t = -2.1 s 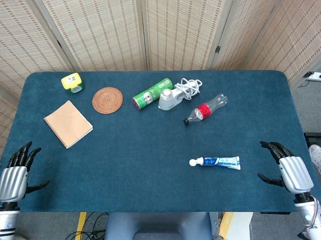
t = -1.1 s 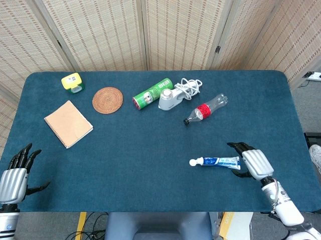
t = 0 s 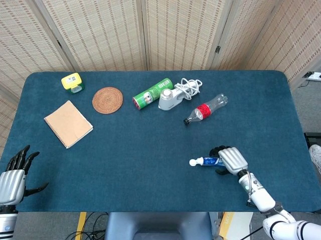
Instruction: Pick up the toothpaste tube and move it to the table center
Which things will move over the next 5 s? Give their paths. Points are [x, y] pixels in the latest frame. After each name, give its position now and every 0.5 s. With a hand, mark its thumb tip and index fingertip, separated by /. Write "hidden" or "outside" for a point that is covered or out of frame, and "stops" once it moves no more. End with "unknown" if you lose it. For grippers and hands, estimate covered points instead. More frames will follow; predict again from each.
blue and white toothpaste tube: [217, 162] [217, 162] [216, 161] [206, 156] [185, 150] [158, 151] [138, 151] [127, 148] [121, 145] [119, 147] [120, 149]
left robot hand: [49, 182]/[40, 152] [48, 182]/[40, 152] [48, 182]/[40, 152] [54, 174]/[46, 144] [66, 157]/[55, 129] [69, 139]/[64, 116] [62, 130]/[85, 111] [72, 124]/[100, 112] [81, 123]/[111, 113] [83, 124]/[113, 111] [89, 129]/[114, 111]
right robot hand: [216, 170]/[210, 155] [215, 167]/[212, 156] [213, 165]/[211, 156] [204, 160]/[203, 151] [185, 154]/[184, 146] [159, 155]/[159, 147] [139, 155]/[140, 147] [129, 152]/[129, 144] [122, 150]/[123, 141] [119, 151]/[120, 143] [119, 154]/[120, 145]

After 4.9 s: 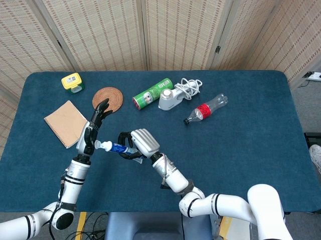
blue and white toothpaste tube: [120, 149] [122, 151] [124, 155] [126, 156] [126, 157] [127, 157] [128, 157] [137, 155] [153, 149] [160, 148] [162, 153]
left robot hand: [89, 128]/[113, 110] [96, 137]/[120, 114] [107, 149]/[126, 117] [117, 159]/[132, 123] [122, 163]/[136, 128] [125, 163]/[138, 129] [126, 163]/[138, 129] [114, 153]/[126, 120] [104, 144]/[114, 112] [102, 143]/[112, 112] [101, 141]/[103, 109]
right robot hand: [119, 154]/[120, 145] [120, 156]/[121, 147] [121, 159]/[122, 149] [122, 160]/[122, 149] [122, 160]/[122, 149] [123, 160]/[122, 149] [123, 160]/[124, 150] [133, 158]/[132, 149] [151, 153]/[148, 145] [161, 152]/[154, 143] [168, 146]/[155, 123]

